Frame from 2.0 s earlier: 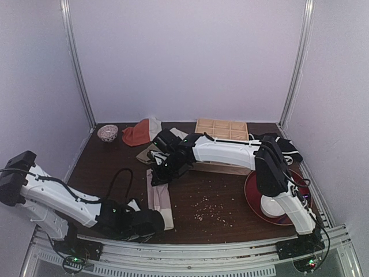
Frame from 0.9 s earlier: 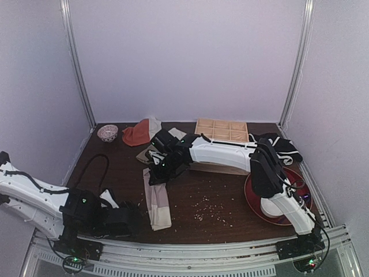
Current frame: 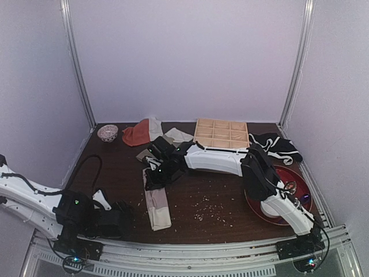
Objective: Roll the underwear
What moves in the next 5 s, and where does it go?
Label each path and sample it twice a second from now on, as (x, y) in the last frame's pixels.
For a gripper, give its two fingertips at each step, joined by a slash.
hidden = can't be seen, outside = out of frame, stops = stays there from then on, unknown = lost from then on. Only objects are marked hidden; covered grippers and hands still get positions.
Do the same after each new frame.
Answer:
pink underwear with cream waistband: (157, 199) (157, 199) (156, 198) (156, 198) (156, 198) (156, 198) (156, 196) (156, 196) (156, 196) (155, 202) (154, 207)
left gripper: (133, 219)/(131, 208) (131, 220)/(129, 208) (118, 202)/(119, 192) (127, 185)/(133, 178) (149, 174)/(156, 170) (153, 174)/(161, 171) (151, 171)/(158, 168) (146, 162)/(153, 158) (140, 168)/(148, 164) (143, 177)/(151, 173) (146, 186)/(153, 182)
right gripper: (145, 189)/(150, 189) (141, 187)/(148, 187) (148, 168)/(158, 170) (168, 175)/(175, 176) (174, 174)/(180, 175) (182, 183)/(189, 183) (180, 188)/(187, 187) (173, 193)/(180, 192) (162, 203)/(169, 203) (160, 193)/(167, 193) (157, 183)/(164, 183)

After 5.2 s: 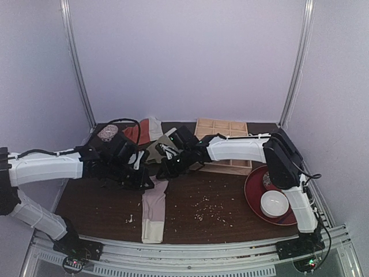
pink underwear with cream waistband: (154, 209) (155, 210) (155, 210) (156, 210) (156, 210) (156, 210) (156, 210) (156, 210) (157, 207) (159, 201) (160, 195)
left gripper: (147, 190)/(155, 186) (151, 201)/(158, 197) (155, 213)/(162, 209) (155, 213)/(163, 209) (152, 194)/(160, 190) (148, 176)/(156, 171) (148, 191)/(155, 189) (155, 196)/(162, 194) (161, 191)/(168, 188) (164, 186)/(171, 182) (161, 177)/(168, 173)
right gripper: (156, 178)/(163, 178) (159, 178)/(166, 179) (162, 179)/(168, 180) (165, 178)/(171, 178) (169, 173)/(176, 174) (173, 168)/(180, 169) (182, 187)/(192, 192) (184, 196)/(196, 204) (182, 197)/(195, 206) (178, 202)/(191, 212) (174, 214)/(186, 222)

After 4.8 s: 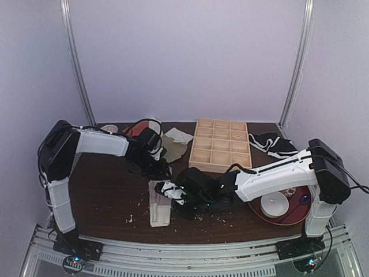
left gripper: (165, 180)/(172, 177) (152, 176)/(159, 173) (146, 188)/(154, 185) (144, 191)/(152, 188) (145, 191)/(153, 188) (148, 195)/(155, 192) (159, 205)/(164, 201) (155, 210)/(161, 207) (152, 214)/(158, 212) stops
right gripper: (173, 209)/(186, 218) (174, 223)/(187, 228) (172, 225)/(184, 229) (170, 226)/(182, 229) (167, 226)/(177, 228) (166, 226)/(176, 228) (168, 226)/(178, 228) (166, 226)/(177, 229) (165, 226)/(175, 229) (163, 226)/(173, 229) (162, 224)/(172, 227)

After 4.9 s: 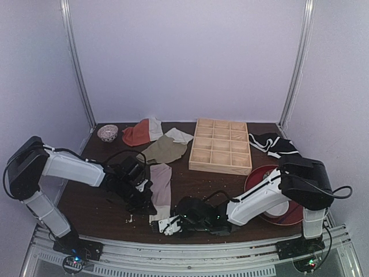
pink underwear with cream waistband: (160, 194) (160, 193) (160, 191) (159, 188) stops
left gripper: (152, 215)/(157, 213) (151, 211)/(157, 208) (150, 206)/(156, 204) (149, 202)/(155, 199) (149, 197)/(155, 194) (147, 187)/(154, 184) (147, 195)/(154, 192) (147, 203)/(154, 200) stops
right gripper: (163, 225)/(172, 228) (162, 220)/(171, 222) (161, 214)/(170, 217) (160, 205)/(169, 208) (159, 196)/(169, 204) (159, 194)/(170, 204) (159, 193)/(170, 204) (159, 192)/(170, 203) (159, 192)/(170, 203) (159, 193)/(170, 203) (161, 195)/(171, 204)

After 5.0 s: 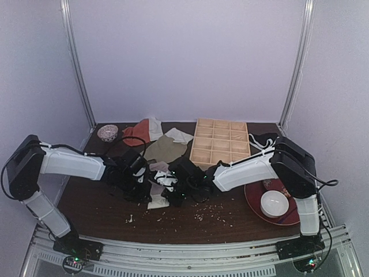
pink underwear with cream waistband: (159, 186) (160, 185) (160, 185) (160, 185) (160, 185) (160, 185) (160, 185) (160, 185) (160, 191) (162, 192) (163, 193)
left gripper: (146, 204)/(152, 201) (148, 204)/(154, 201) (149, 204)/(155, 201) (149, 204)/(155, 201) (149, 203)/(155, 200) (149, 203)/(155, 200) (149, 203)/(154, 200) (148, 202)/(153, 199) (141, 193)/(148, 189) (140, 196)/(147, 192) (140, 197)/(147, 193)
right gripper: (161, 195)/(171, 204) (165, 195)/(175, 205) (164, 197)/(177, 205) (158, 202)/(174, 207) (162, 204)/(174, 210) (161, 204)/(171, 210) (160, 203)/(170, 209) (159, 204)/(169, 210) (155, 210)/(166, 211) (158, 211)/(169, 212) (159, 213)/(172, 213)

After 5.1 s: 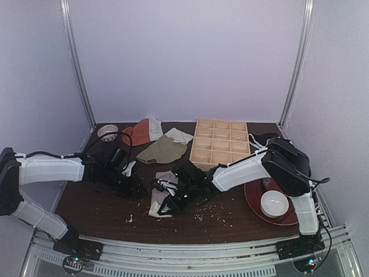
pink underwear with cream waistband: (163, 194) (163, 194) (164, 193) (163, 193) (160, 194) (159, 194) (157, 194) stops
left gripper: (141, 197)/(148, 193) (144, 200)/(151, 196) (148, 205)/(154, 201) (151, 208)/(157, 205) (151, 211)/(157, 209) (149, 213)/(156, 209) (148, 213)/(154, 210) (138, 211)/(145, 208) (139, 214)/(146, 211) (142, 214)/(148, 211) (144, 215)/(151, 211)

